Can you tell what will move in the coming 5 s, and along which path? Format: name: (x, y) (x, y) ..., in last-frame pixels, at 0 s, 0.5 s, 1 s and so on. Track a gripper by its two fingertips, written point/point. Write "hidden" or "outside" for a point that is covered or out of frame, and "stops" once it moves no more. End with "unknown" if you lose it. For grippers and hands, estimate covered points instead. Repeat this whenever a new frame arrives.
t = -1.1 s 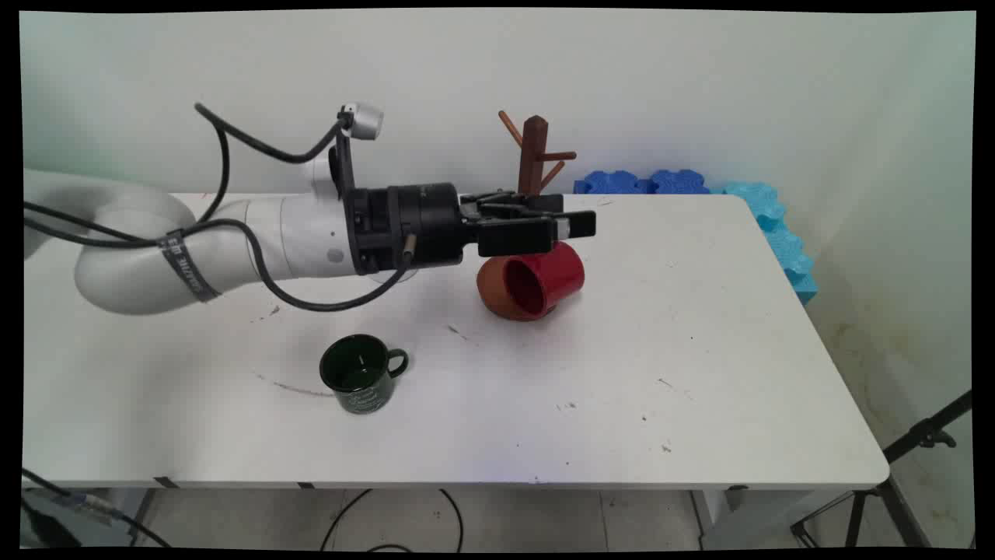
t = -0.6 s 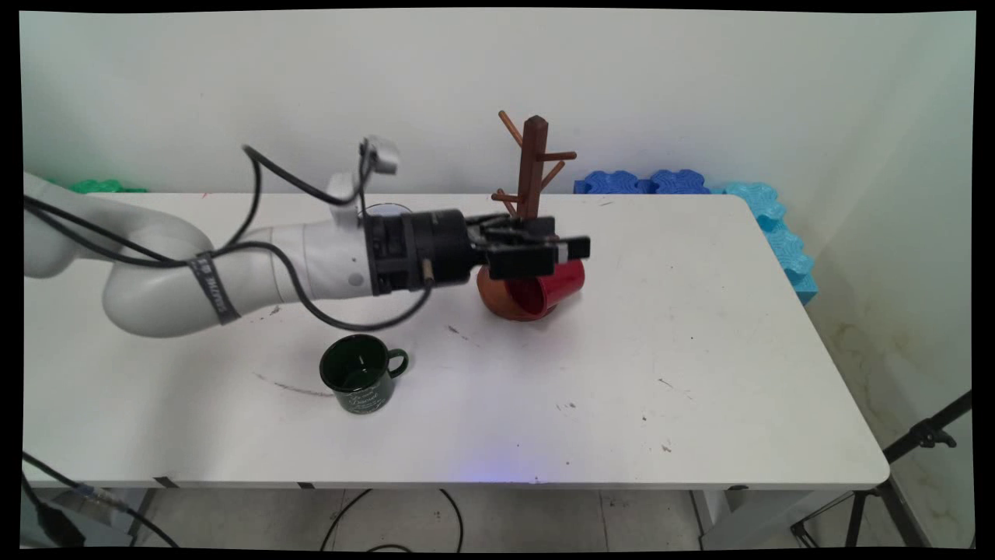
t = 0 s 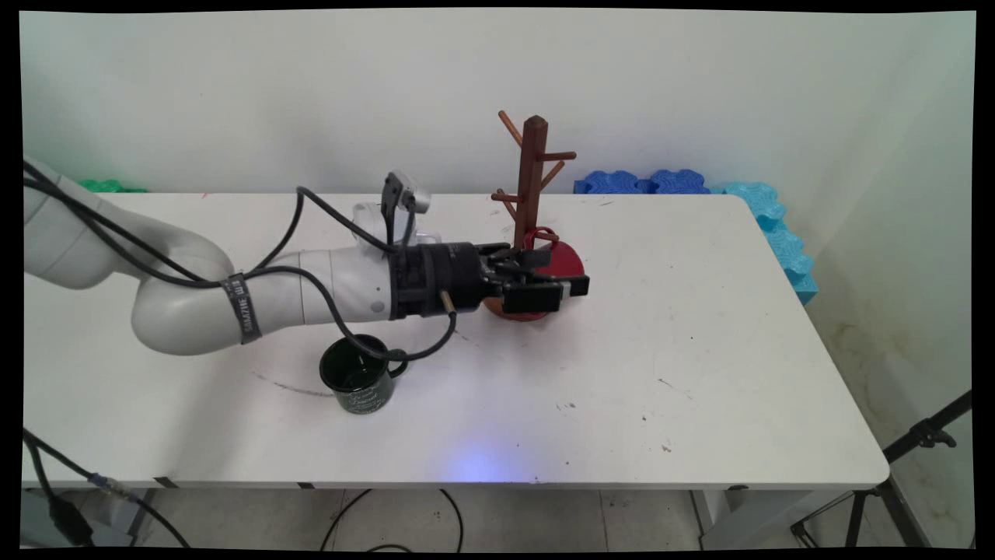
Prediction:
robot gripper: (588, 286)/(550, 257) (580, 304)/(541, 275) (565, 312)/(526, 286) (557, 313)/(518, 291) (558, 308)/(520, 288) (561, 300)/(526, 282) (564, 293)/(532, 275) (566, 289)/(542, 275) (568, 287)/(553, 276) (569, 287)/(557, 276) (556, 287)/(547, 276)

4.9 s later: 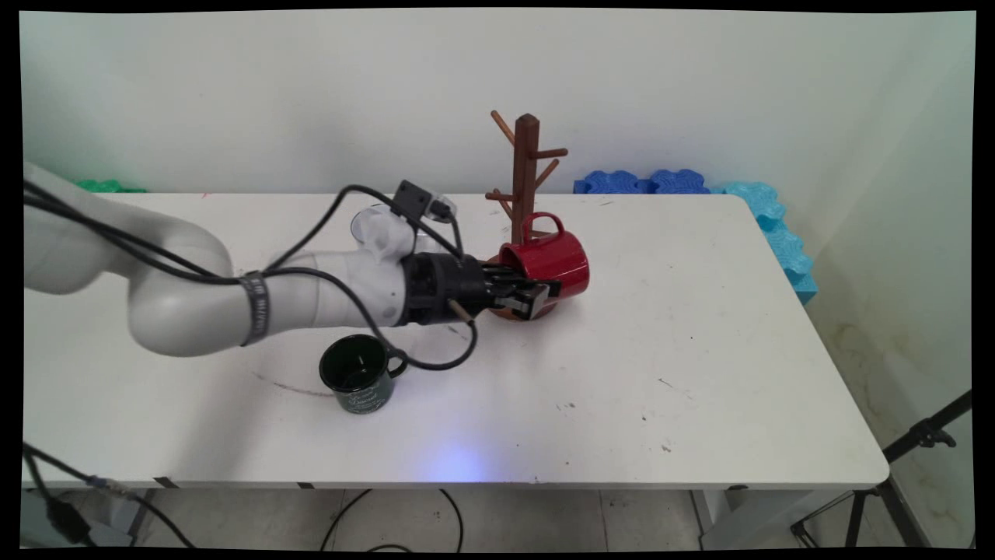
red mug: (546, 263) (524, 256) (513, 260) (507, 277) (471, 250) (424, 248) (377, 246) (338, 249) (336, 275) (348, 287) (361, 295)
robot gripper: (560, 288)/(550, 277) (535, 280)/(528, 271) (519, 289)/(515, 278) (507, 308)/(504, 297) (462, 282)/(463, 272) (413, 278)/(416, 269) (364, 274)/(369, 266) (324, 275)/(330, 268) (319, 297)/(327, 291) (331, 309)/(339, 303) (345, 327)/(356, 301)

